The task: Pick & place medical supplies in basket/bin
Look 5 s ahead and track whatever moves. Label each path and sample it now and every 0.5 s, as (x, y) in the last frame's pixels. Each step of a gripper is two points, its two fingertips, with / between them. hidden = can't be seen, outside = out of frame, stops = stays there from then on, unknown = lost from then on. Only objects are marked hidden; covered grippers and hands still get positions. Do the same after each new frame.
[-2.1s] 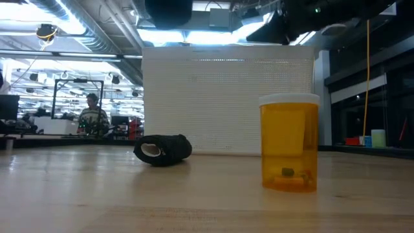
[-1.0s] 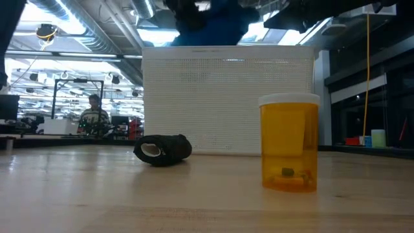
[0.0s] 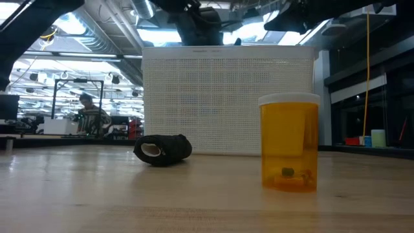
blue soft pack: (213, 87) (211, 105) (210, 111) hidden hidden hidden hidden hidden hidden hidden hidden
robot's left gripper: (211, 83)/(211, 83) (207, 106)/(206, 105) (204, 119)/(203, 119) (204, 124)/(201, 124) (210, 107)/(206, 107) (208, 78)/(204, 76) (204, 59)/(202, 57) (202, 57)/(202, 57) (208, 39)/(208, 39) (202, 19)/(201, 18) (202, 36)/(202, 36)
robot's right gripper: (266, 24)/(266, 24) (265, 30)/(265, 30) (265, 31)/(265, 31) (265, 31)/(265, 32) (265, 33)/(265, 33) (265, 33)/(266, 33) (267, 38)/(267, 38) (268, 40)/(268, 40) (268, 41)/(268, 41) stops

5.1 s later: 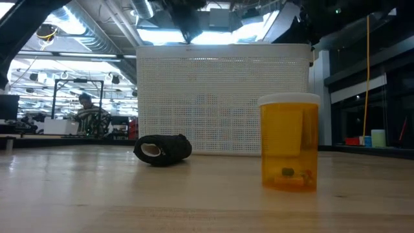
robot's left gripper: (201, 31)/(201, 31) (188, 15)/(188, 15) (155, 23)/(155, 22) (135, 35)/(135, 35) (115, 30)/(115, 30) (112, 38)/(112, 38) (112, 42)/(112, 41) (112, 45)/(112, 45) (112, 45)/(112, 45) (112, 46)/(112, 45) (112, 51)/(112, 51)
robot's right gripper: (269, 46)/(269, 46) (267, 44)/(267, 44) (266, 34)/(266, 34) (268, 8)/(268, 8) outside outside outside/(280, 0) (281, 3)/(279, 9) outside/(273, 22) outside/(282, 25) (308, 81)/(286, 92)

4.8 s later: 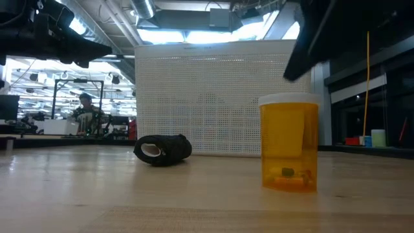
orange pill bottle with white cap: (289, 142) (289, 142) (289, 142) (289, 142) (289, 142) (286, 120) (274, 68) (251, 25) (239, 0) (237, 7) (245, 36)
robot's left gripper: (112, 51)/(112, 51) (112, 51)/(112, 51) (112, 51)/(112, 51) (111, 56)/(111, 55) (111, 55)/(111, 55) (111, 55)/(111, 55) (111, 56)/(111, 55) (111, 58)/(111, 58) (111, 61)/(110, 61) (111, 59)/(111, 59) (111, 55)/(111, 54)
robot's right gripper: (311, 59)/(288, 78) (297, 101)/(279, 105) (270, 114)/(264, 115) (275, 138)/(267, 132) (270, 149)/(264, 140) (271, 146)/(267, 141) (256, 59)/(255, 74) (238, 13)/(238, 29) outside outside/(230, 5) (241, 32)/(242, 37)

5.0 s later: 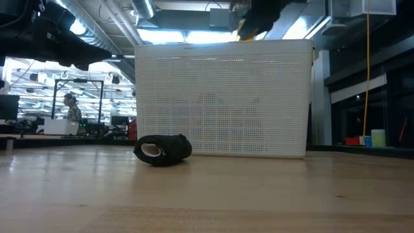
robot's left gripper: (111, 55)/(111, 54) (112, 47)/(112, 47) (112, 47)/(112, 46) stops
robot's right gripper: (241, 32)/(242, 37) (246, 46)/(248, 50) (248, 52)/(251, 55) (242, 63)/(246, 66) (240, 89)/(244, 91) (239, 104)/(244, 106) (238, 106)/(243, 108) (237, 105)/(244, 108) (236, 104)/(243, 107) (225, 74)/(231, 78) (228, 51)/(230, 53)

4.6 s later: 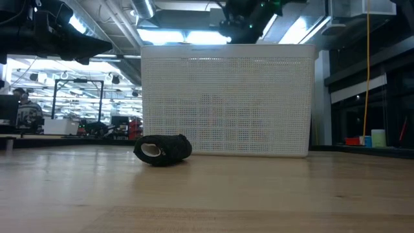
robot's left gripper: (112, 46)/(112, 46) (112, 43)/(112, 43) (111, 39)/(111, 39) (123, 46)/(123, 46) (129, 37)/(129, 37) (129, 17)/(129, 17) (137, 18)/(138, 15) (128, 27)/(129, 9) (137, 41)/(147, 21) (134, 113)/(151, 107) (149, 130)/(167, 123)
robot's right gripper: (224, 68)/(229, 72) (233, 50)/(233, 50) (252, 15)/(252, 15) (262, 29)/(262, 29) (271, 20)/(271, 20) (271, 33)/(271, 33) (271, 44)/(271, 44) stops

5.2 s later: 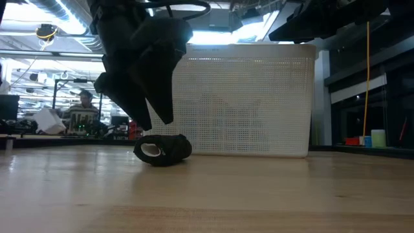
black bandage roll: (163, 150) (163, 150) (163, 150) (163, 150) (163, 150) (164, 150) (167, 149) (171, 137) (174, 124) (178, 111) (164, 81)
robot's left gripper: (150, 129)/(168, 123) (153, 130)/(171, 126) (158, 129)/(175, 124) (157, 129)/(176, 123) (157, 129)/(179, 122) (156, 129)/(180, 121) (155, 156)/(181, 154) (155, 162)/(180, 161) (165, 160)/(182, 159) (166, 127)/(176, 125) (155, 97)/(157, 91)

